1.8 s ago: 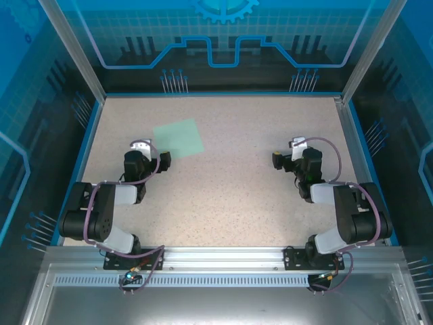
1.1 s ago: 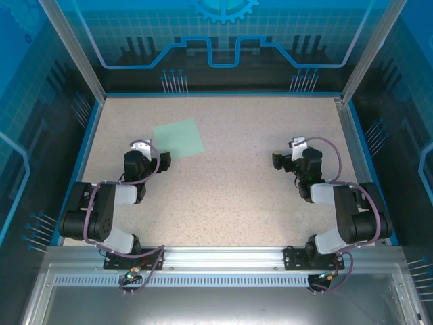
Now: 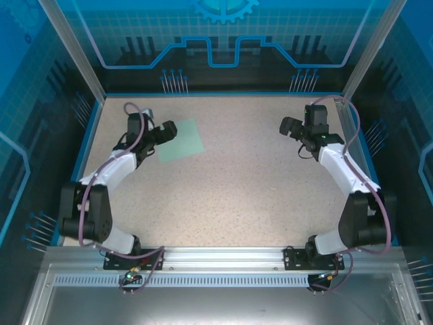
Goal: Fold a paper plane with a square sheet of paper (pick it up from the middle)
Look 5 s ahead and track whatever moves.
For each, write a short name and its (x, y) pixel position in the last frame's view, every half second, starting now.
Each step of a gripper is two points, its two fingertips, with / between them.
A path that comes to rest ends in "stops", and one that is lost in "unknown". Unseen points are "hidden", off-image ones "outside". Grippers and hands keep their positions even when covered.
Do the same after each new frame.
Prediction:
light green square paper: (178, 139) (178, 139) (199, 151) (220, 163) (231, 170) (235, 174) (237, 176) (237, 176) (236, 175) (229, 172) (223, 168)
robot's left gripper: (152, 135)/(171, 127) (172, 143)/(190, 133) (180, 148)/(198, 138) (215, 166)/(233, 155) (231, 182)/(251, 173) (189, 158)/(204, 142) (182, 161)/(196, 145) (182, 161)/(197, 145) (182, 161)/(197, 145) (182, 162)/(197, 146) (186, 165)/(197, 153)
robot's right gripper: (287, 125)/(309, 133) (267, 140)/(288, 146) (266, 137)/(288, 144) (269, 140)/(291, 147) (266, 150)/(289, 155) (225, 163)/(247, 162) (222, 175)/(243, 172) (224, 179)/(246, 176) (225, 179)/(245, 176) (228, 177)/(236, 177) (215, 164)/(217, 164)

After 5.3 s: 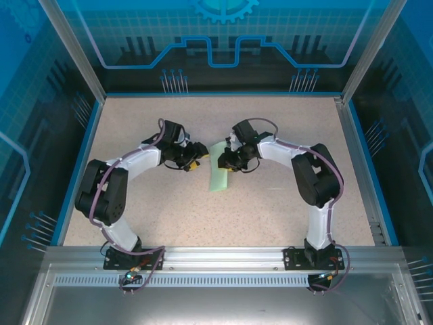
robot's left gripper: (199, 164)/(207, 156) (211, 168)/(216, 165) (218, 170)/(219, 169) (219, 173)/(219, 172) (217, 173)/(217, 173) (215, 169)/(220, 167) (211, 164)/(216, 161) (211, 164)/(216, 161) (213, 167)/(216, 165) stops
robot's right gripper: (219, 168)/(222, 169) (224, 173)/(229, 175) (226, 174)/(230, 176) stops

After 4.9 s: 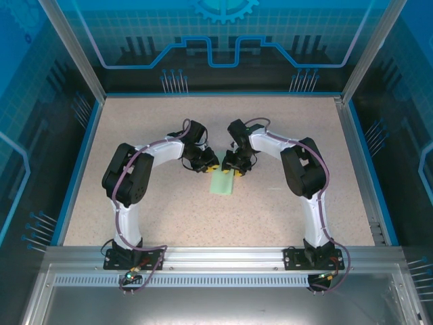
robot's right gripper: (225, 173)/(233, 176) (225, 173)/(233, 176) (225, 173)/(233, 176) (225, 173)/(233, 176) (229, 168)/(239, 172) (219, 166)/(222, 167) (227, 172)/(230, 173) (234, 172)/(237, 172) (222, 159)/(223, 160) (231, 158)/(232, 159) (237, 151)/(238, 151)

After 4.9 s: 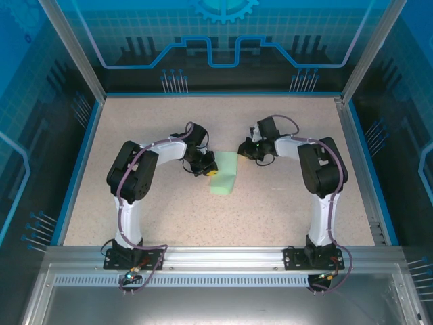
robot's right gripper: (238, 153)/(239, 154) (221, 166)/(223, 166) (238, 166)/(239, 166) (224, 156)/(226, 156) (228, 162)/(229, 163) (244, 151)/(245, 152) (228, 182)/(229, 183) (228, 185)/(230, 186) (227, 183)/(228, 183) (226, 193)/(228, 193) (232, 179)/(233, 179)

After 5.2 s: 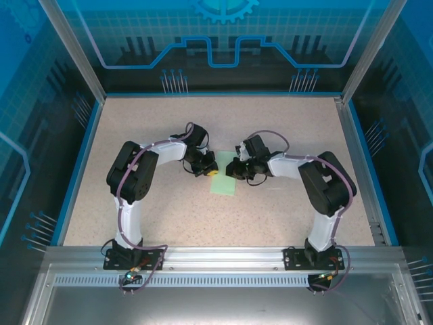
robot's left gripper: (216, 173)/(216, 173) (216, 174)/(216, 174) (216, 173)/(216, 173) (216, 173)/(216, 173) (216, 174)/(216, 174) (216, 174)/(216, 174) (216, 174)/(216, 174) (216, 174)/(216, 173) (214, 172)/(220, 168) (204, 173)/(212, 167) (201, 181)/(211, 173)
robot's right gripper: (226, 174)/(227, 174) (230, 184)/(231, 184) (223, 167)/(224, 167) (228, 174)/(229, 174) (231, 178)/(232, 178) (231, 183)/(232, 183) (227, 187)/(228, 188) (233, 196)/(234, 196) (232, 161)/(234, 162) (230, 162)/(234, 163) (225, 158)/(228, 159)

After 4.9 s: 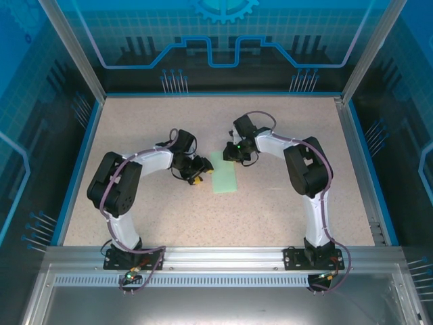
robot's left gripper: (202, 180)/(211, 173) (205, 186)/(215, 178) (210, 187)/(220, 178) (211, 190)/(222, 181) (213, 189)/(224, 180) (216, 188)/(225, 179) (224, 176)/(233, 167) (227, 175)/(232, 170) (227, 175)/(230, 172) stops
robot's right gripper: (225, 159)/(228, 160) (225, 157)/(228, 157) (229, 159)/(232, 160) (229, 158)/(232, 160) (228, 158)/(231, 160) (228, 159)/(231, 160) (228, 159)/(231, 160) (229, 157)/(232, 159) (234, 170)/(241, 173) (232, 173)/(237, 175) (234, 174)/(235, 174)

